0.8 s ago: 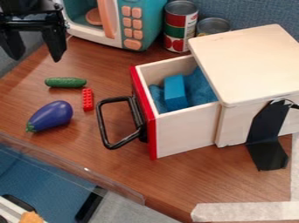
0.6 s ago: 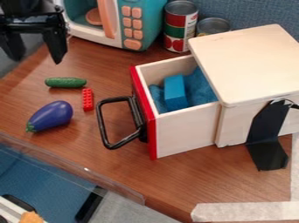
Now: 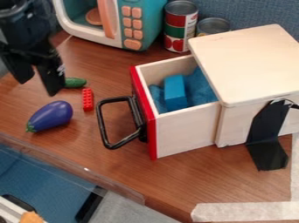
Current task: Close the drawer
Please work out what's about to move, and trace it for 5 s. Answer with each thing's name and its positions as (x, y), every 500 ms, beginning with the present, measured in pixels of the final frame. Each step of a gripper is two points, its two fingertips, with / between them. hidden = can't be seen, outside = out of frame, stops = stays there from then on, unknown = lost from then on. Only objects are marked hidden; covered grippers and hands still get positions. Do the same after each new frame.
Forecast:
wooden drawer with red front and black handle: (181, 103) (181, 103) (181, 103) (184, 102) (198, 99) (211, 95) (225, 92) (236, 89) (243, 87) (247, 87) (247, 87)
black robot gripper: (54, 95)/(24, 83) (54, 119)/(33, 100) (62, 136)/(45, 114) (74, 149)/(60, 125) (97, 148)/(84, 123) (120, 147)/(108, 122) (143, 146)/(132, 121) (155, 141)/(143, 117) (164, 142)/(151, 117) (158, 138)/(145, 114) (113, 120)/(100, 97)

